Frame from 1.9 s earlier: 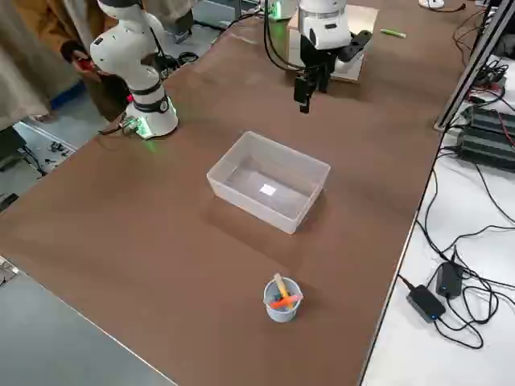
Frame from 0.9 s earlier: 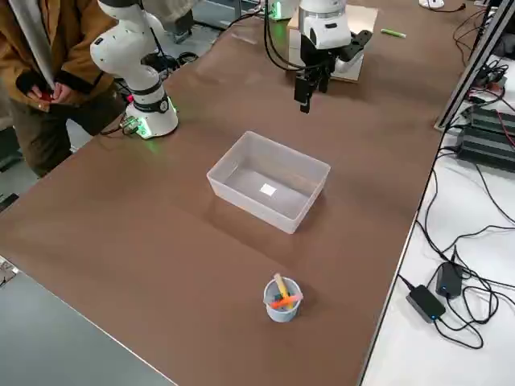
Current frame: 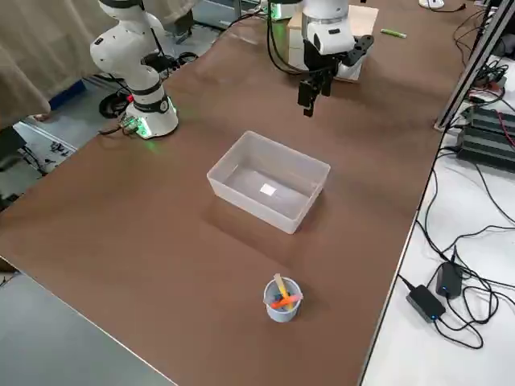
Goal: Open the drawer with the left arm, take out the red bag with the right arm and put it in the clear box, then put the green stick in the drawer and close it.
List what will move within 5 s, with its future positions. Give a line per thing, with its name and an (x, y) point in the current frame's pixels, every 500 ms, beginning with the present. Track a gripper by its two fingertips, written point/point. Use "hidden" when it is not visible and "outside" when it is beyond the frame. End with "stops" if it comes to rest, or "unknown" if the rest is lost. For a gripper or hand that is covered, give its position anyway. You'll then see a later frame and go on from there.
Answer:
white-fronted wooden drawer with black handle: (332, 34) (332, 34) (332, 34) (332, 34) (332, 34) (332, 34) (332, 34) (329, 40) (326, 45) (325, 48) (323, 51)
left gripper: (308, 116)/(326, 95) (311, 111)/(329, 92) (315, 100)/(334, 82) (319, 88)/(339, 73) (319, 91)/(341, 76) (318, 97)/(341, 82) (317, 103)/(341, 88) (316, 105)/(340, 90) (315, 107)/(340, 93) (314, 111)/(340, 95) (317, 108)/(344, 93)

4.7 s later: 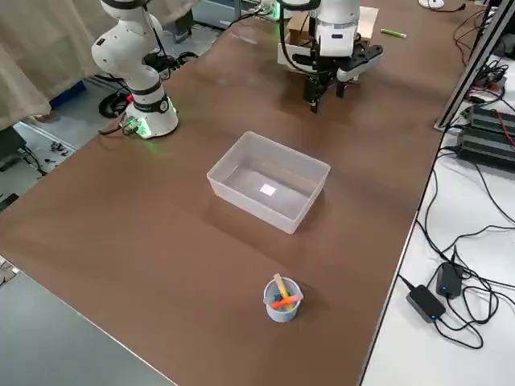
red cube-shaped bag: hidden hidden (322, 57) (322, 57) (322, 57) (322, 57) (321, 57) (321, 56) (320, 55) (323, 50) (329, 43)
left gripper: (314, 112)/(340, 96) (320, 105)/(346, 90) (325, 91)/(351, 78) (327, 66)/(354, 57) (322, 55)/(348, 52) (311, 53)/(336, 57) (309, 53)/(333, 57) (307, 52)/(330, 58) (308, 54)/(328, 58) (312, 50)/(332, 53) (318, 41)/(339, 43)
right gripper: outside outside outside outside outside (397, 5)/(400, 0) (396, 18)/(400, 12) (396, 32)/(400, 23) (395, 37)/(398, 30) (396, 35)/(399, 30) (398, 32)/(400, 28)

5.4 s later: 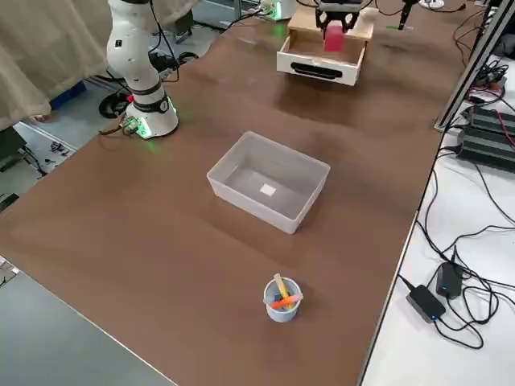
red cube-shaped bag: (334, 38) (319, 81) (304, 124) (289, 167) (277, 174) (270, 179) stops
green stick: (400, 28) (388, 20) (376, 13) (364, 5) (337, 30) (320, 46) hidden hidden hidden hidden hidden
left gripper: (323, 35)/(344, 35) (309, 80)/(327, 77) (294, 126)/(310, 119) (280, 172)/(292, 162) (269, 178)/(282, 167) (262, 183)/(277, 170) (262, 187)/(280, 172) (279, 156)/(295, 144) (307, 103)/(318, 96) (305, 93)/(314, 89) (305, 85)/(312, 84)
right gripper: (400, 30)/(402, 26) (388, 22)/(390, 18) (376, 15)/(378, 11) (365, 7)/(366, 3) (337, 33)/(339, 28) (325, 44)/(328, 37) (335, 31)/(340, 22) outside outside outside outside

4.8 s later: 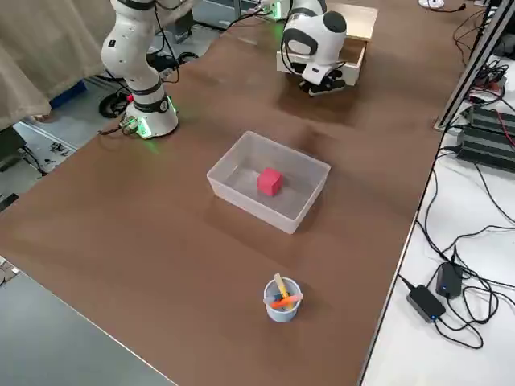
white-fronted wooden drawer with black handle: (322, 55) (322, 55) (324, 50) (328, 41) (330, 37) stops
left gripper: (304, 87)/(311, 85) (306, 83)/(313, 83) (308, 77)/(315, 77) (311, 68)/(317, 70) (316, 61)/(322, 62) (319, 60)/(326, 59) (318, 81)/(325, 74) (317, 103)/(324, 89) (304, 92)/(319, 71) (291, 88)/(309, 66) (278, 87)/(299, 65)

